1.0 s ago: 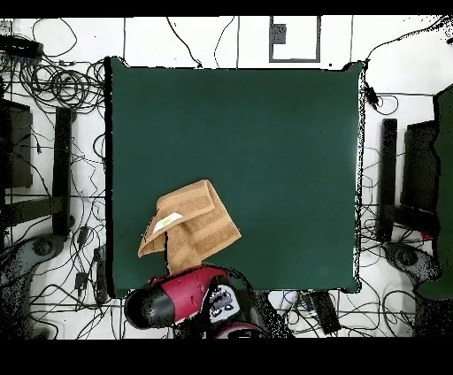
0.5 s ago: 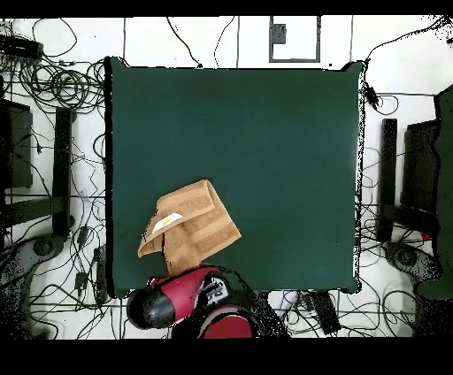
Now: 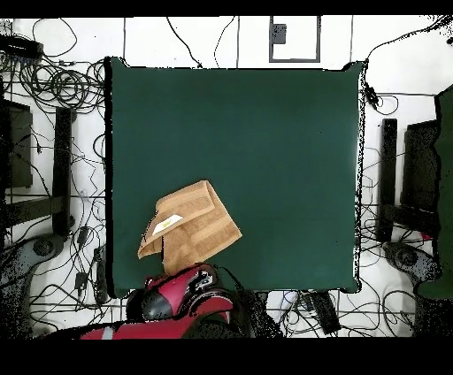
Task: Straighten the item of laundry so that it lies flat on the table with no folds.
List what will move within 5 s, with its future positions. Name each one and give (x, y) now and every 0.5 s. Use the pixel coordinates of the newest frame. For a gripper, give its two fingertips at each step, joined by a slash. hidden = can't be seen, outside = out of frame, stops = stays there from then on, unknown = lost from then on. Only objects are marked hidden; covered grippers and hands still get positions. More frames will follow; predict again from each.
gripper: (169, 277)/(169, 277) (170, 277)/(170, 277) (171, 277)/(171, 277) (174, 281)/(187, 281) (190, 275)/(203, 277) (196, 263)/(211, 267) (194, 237)/(208, 240) (185, 219)/(200, 221) (187, 226)/(200, 228) (189, 224)/(202, 225) (200, 212)/(213, 214)

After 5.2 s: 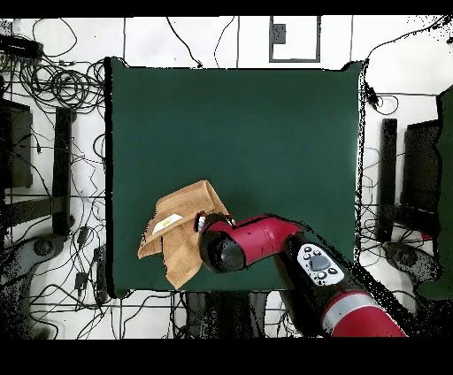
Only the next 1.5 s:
gripper: (204, 212)/(217, 213) (207, 210)/(220, 211) (202, 212)/(215, 213) (195, 210)/(208, 210)

